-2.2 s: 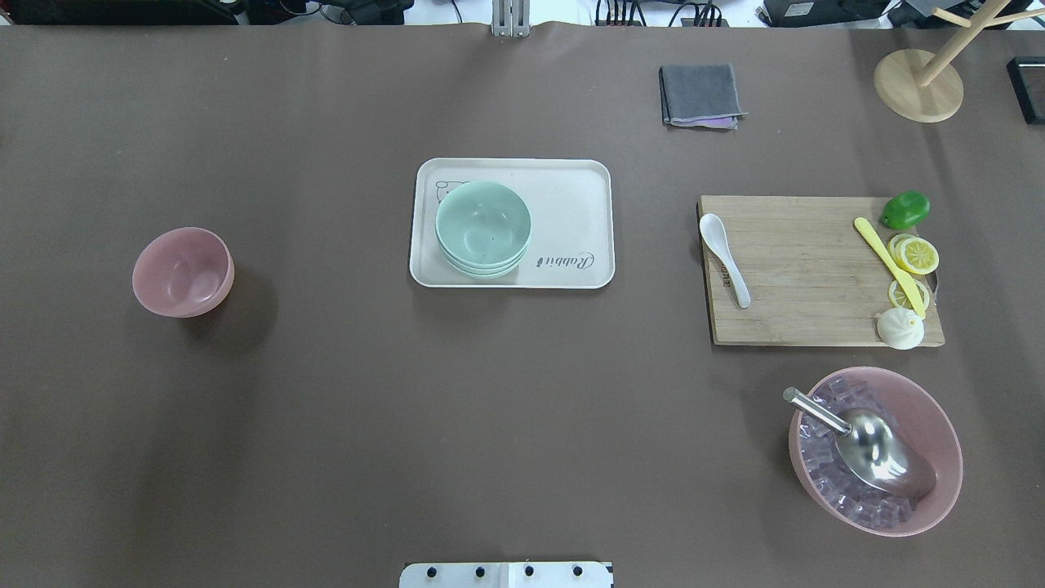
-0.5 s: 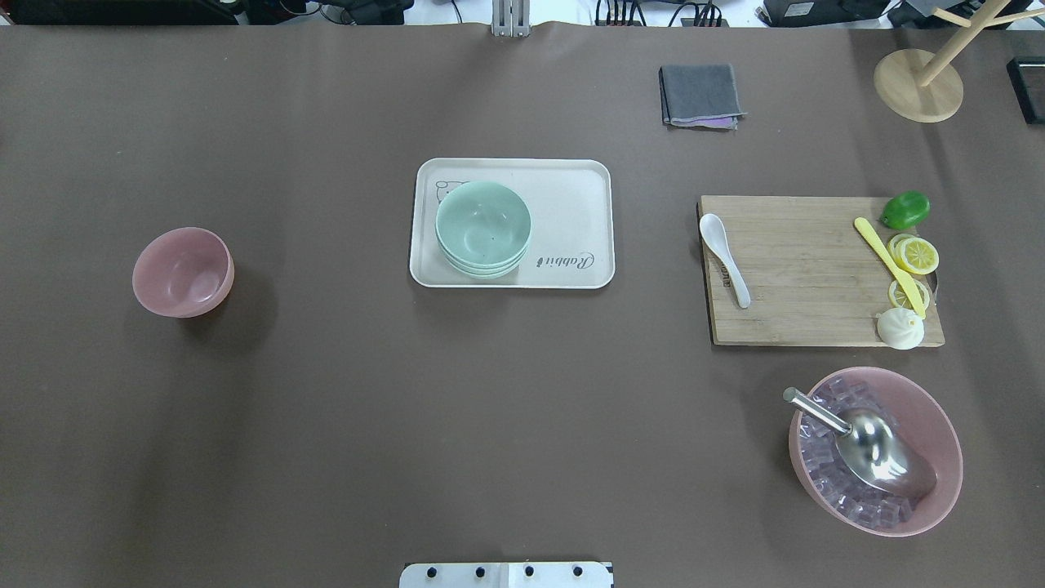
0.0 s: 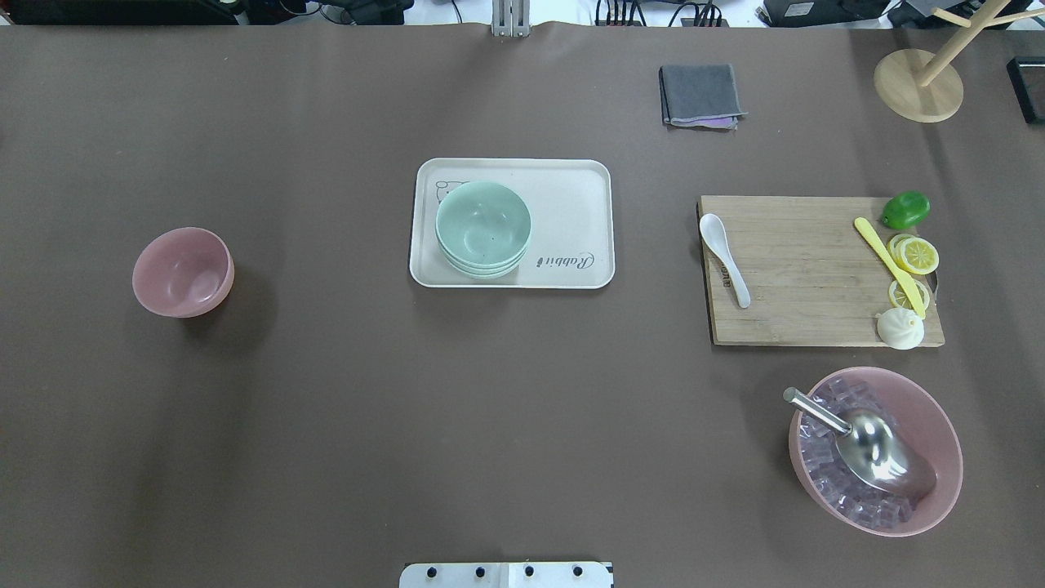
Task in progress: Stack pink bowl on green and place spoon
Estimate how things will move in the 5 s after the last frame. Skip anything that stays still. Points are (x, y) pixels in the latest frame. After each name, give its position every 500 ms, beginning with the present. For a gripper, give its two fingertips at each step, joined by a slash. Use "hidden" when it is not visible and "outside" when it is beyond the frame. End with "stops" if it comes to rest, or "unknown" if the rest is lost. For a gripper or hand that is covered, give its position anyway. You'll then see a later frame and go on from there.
robot's left gripper: outside outside outside outside outside outside outside outside outside outside (15, 195)/(71, 192)

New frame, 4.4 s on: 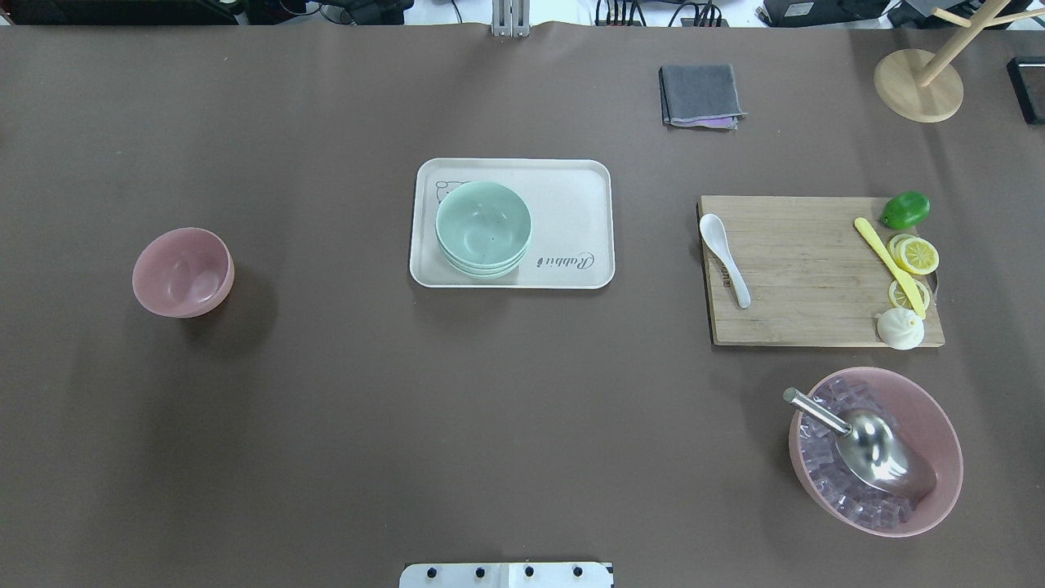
small pink bowl: (183, 273) (183, 273) (183, 273) (183, 273) (183, 273) (182, 278) (205, 216) (247, 177) (304, 163) (342, 164) (357, 166)
robot's left gripper: outside outside/(43, 185) (97, 241)/(151, 239) (118, 266)/(170, 267) (130, 277)/(168, 277) (144, 286)/(146, 286) (158, 237)/(160, 236) (203, 197)/(206, 196) (262, 189)/(264, 188) (307, 187)/(309, 186) (313, 189)/(315, 188)
robot's right gripper: outside outside outside outside outside outside outside (942, 214)/(995, 201) (807, 221)/(866, 203) (748, 258)/(801, 237) (723, 276)/(771, 258)

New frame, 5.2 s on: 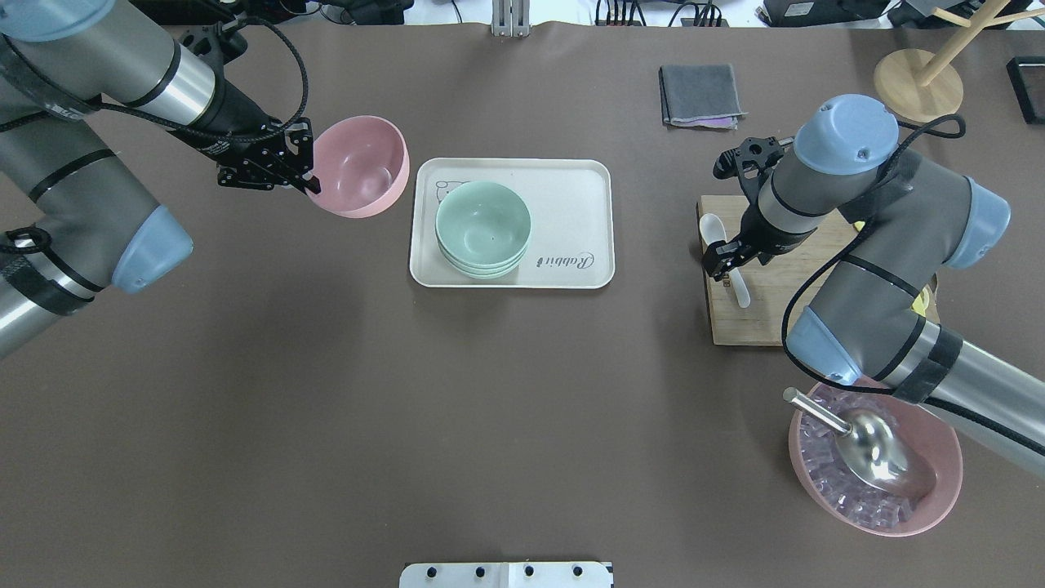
small pink bowl: (358, 167) (358, 168) (358, 168) (358, 168) (378, 166) (437, 184) (481, 202) (488, 207) (486, 214) stops
white spoon: (723, 255) (723, 255) (723, 255) (722, 252) (727, 226) (739, 192) (745, 173) (743, 170) (741, 169) (720, 171) (627, 183)
robot's left gripper: (314, 190)/(316, 189) (314, 191)/(317, 189) (315, 191)/(317, 190) (315, 191)/(317, 190) (337, 188)/(339, 187) (408, 203)/(410, 202) (436, 224)/(438, 224) (444, 223)/(447, 223) (444, 224)/(451, 222) (414, 206)/(460, 190) (337, 149)/(392, 123)
robot's right gripper: (717, 275)/(761, 259) (715, 276)/(750, 263) (720, 277)/(746, 268) (728, 274)/(737, 271) (732, 239)/(742, 236) (745, 207)/(755, 205) (744, 195)/(754, 194) (743, 194)/(753, 193) (742, 194)/(753, 192) (731, 187)/(741, 186) (621, 189)/(632, 189)

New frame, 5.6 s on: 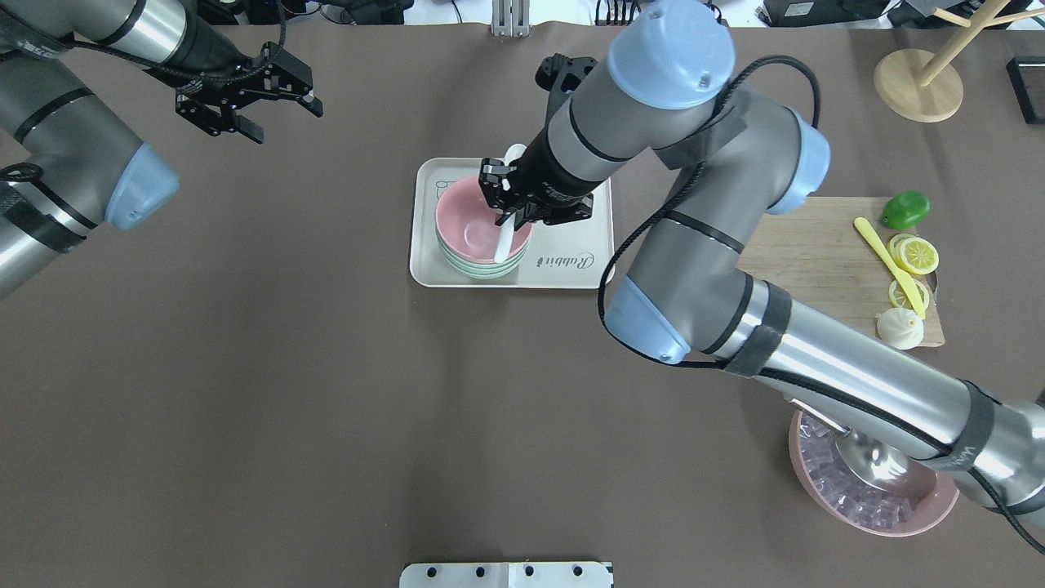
white spoon: (511, 198) (501, 216) (491, 235) (487, 243) stops
robot's left gripper: (265, 137)/(319, 114) (257, 142)/(310, 118) (255, 142)/(308, 118) (241, 133)/(293, 109) (66, 76)/(124, 55) outside outside outside outside stops
robot's right gripper: (495, 219)/(507, 222) (458, 219)/(469, 222) (451, 218)/(480, 228) (482, 178)/(545, 202) (701, 148)/(768, 146) (962, 156)/(1033, 147) outside outside stops

